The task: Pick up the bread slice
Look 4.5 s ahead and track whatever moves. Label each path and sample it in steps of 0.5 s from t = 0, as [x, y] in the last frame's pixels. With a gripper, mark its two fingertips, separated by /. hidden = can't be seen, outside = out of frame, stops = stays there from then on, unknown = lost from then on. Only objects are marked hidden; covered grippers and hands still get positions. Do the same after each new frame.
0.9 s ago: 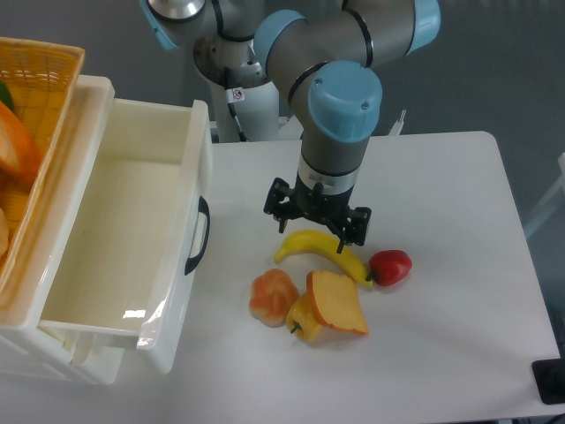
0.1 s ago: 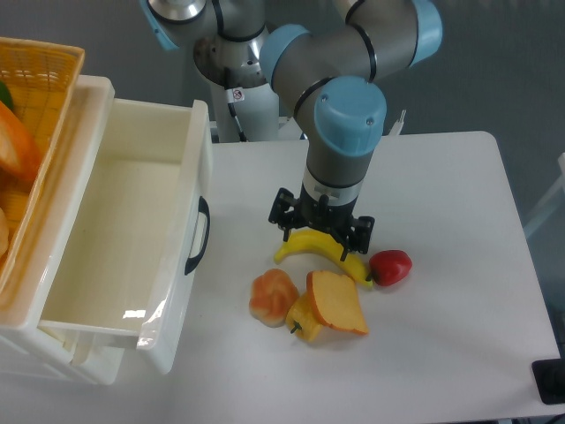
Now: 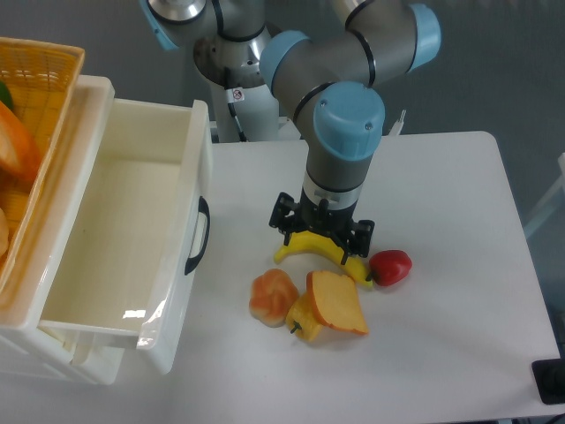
bread slice: [335, 303] [335, 303] [335, 303] [335, 303] [335, 303] [332, 308] [327, 310] [330, 301] [322, 280] [324, 252]
knotted bread roll: [274, 297] [274, 297] [274, 297] [274, 297] [274, 297] [269, 296] [262, 292] stops
yellow bell pepper: [307, 315] [307, 315] [307, 315] [307, 315] [307, 315] [302, 315] [295, 314] stops
gripper: [344, 258]/[294, 240] [347, 270]/[298, 253] [348, 283]/[299, 267] [349, 293]/[302, 278] [345, 295]/[299, 282] [327, 294]/[316, 291] [322, 292]/[322, 292] [336, 289]/[336, 289] [325, 256]/[325, 256] [331, 223]/[331, 223]

